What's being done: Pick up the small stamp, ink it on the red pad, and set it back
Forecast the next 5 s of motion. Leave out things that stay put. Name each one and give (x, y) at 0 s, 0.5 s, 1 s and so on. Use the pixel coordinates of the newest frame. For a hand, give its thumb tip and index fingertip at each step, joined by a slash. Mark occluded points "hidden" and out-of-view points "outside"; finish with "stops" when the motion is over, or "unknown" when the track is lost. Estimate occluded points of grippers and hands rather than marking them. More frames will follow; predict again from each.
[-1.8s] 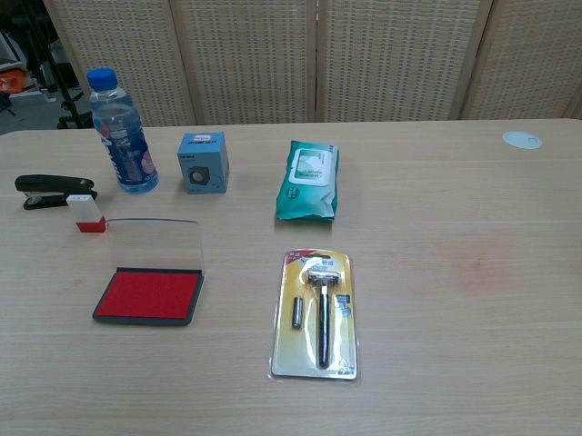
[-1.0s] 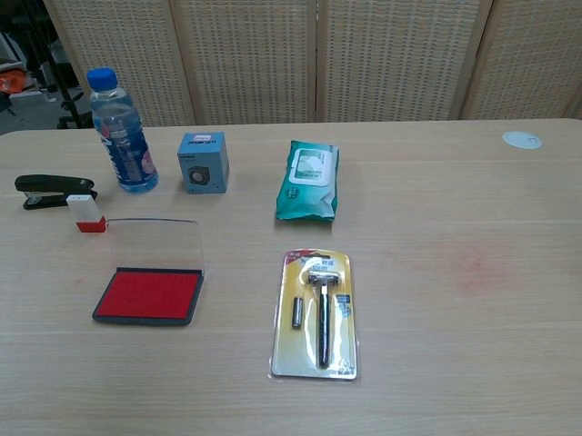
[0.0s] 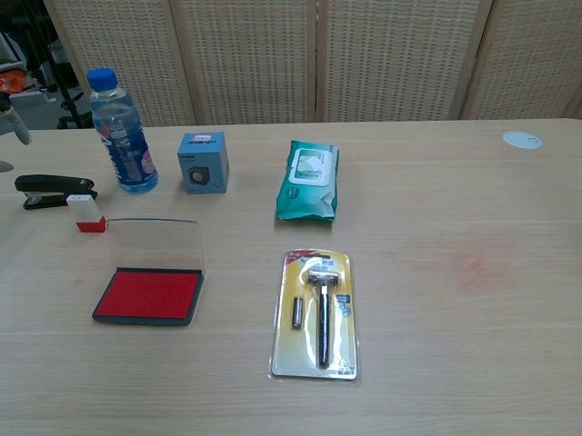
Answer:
small white and red stamp: (86, 213) (86, 213) (86, 213) (86, 213) (86, 213) (87, 213) (63, 187) (40, 181) (38, 230) (99, 264) (131, 278)
five-fingered robot hand: (11, 167)/(26, 142) (46, 182)/(57, 165) (70, 192)/(79, 182) (77, 200)/(85, 190) (80, 205)/(86, 197) (82, 205)/(87, 199) (53, 179)/(61, 170) (25, 172)/(35, 162) (19, 222)/(33, 211) (85, 257)/(97, 246) (119, 271)/(130, 260)

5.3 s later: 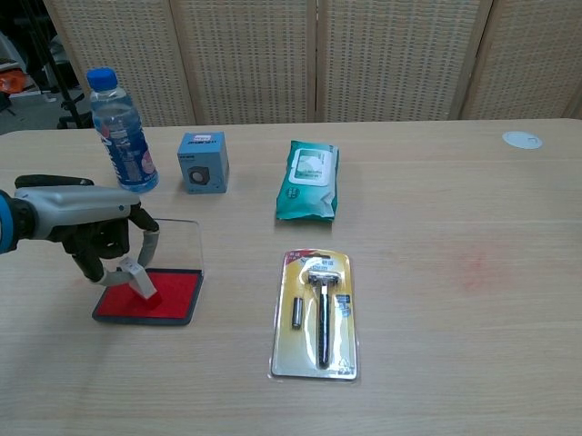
small white and red stamp: (141, 282) (144, 284) (133, 271) (113, 248) (27, 217) (30, 232) (51, 236) (56, 239) stops
five-fingered robot hand: (130, 276)/(142, 265) (136, 281)/(148, 270) (124, 267)/(136, 256) (103, 242)/(115, 231) (17, 211)/(30, 201) (20, 224)/(29, 214) (41, 229)/(50, 219) (48, 233)/(57, 223) (50, 236)/(64, 223) (32, 225)/(55, 205) outside

